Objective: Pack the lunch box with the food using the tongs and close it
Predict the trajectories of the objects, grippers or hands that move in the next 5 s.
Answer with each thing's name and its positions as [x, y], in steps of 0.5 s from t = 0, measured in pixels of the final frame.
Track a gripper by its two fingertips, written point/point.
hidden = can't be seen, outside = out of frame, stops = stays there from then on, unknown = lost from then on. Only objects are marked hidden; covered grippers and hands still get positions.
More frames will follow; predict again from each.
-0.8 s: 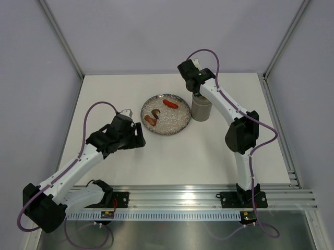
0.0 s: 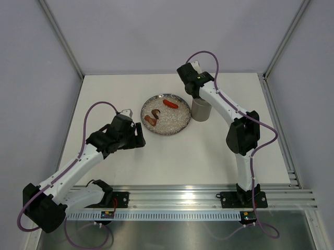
robot's right gripper: [207, 94]/[207, 94] [207, 94]/[207, 94] [206, 94]/[206, 94] [206, 93]/[206, 93] [206, 95]/[206, 95] [206, 96]/[206, 96] [204, 95]/[209, 93] [202, 90]/[210, 88] [203, 87]/[210, 87] [202, 85]/[209, 85] [204, 92]/[211, 91]

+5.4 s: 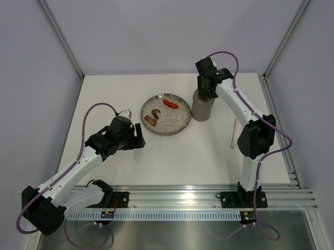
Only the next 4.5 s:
robot's right gripper: [203, 98]/[210, 97] [203, 72]/[211, 72] [199, 89]/[206, 89] [201, 75]/[210, 75] [201, 87]/[208, 88] [202, 72]/[211, 73] [200, 89]/[208, 90] [203, 77]/[212, 78] [202, 89]/[209, 89] [202, 91]/[210, 91]

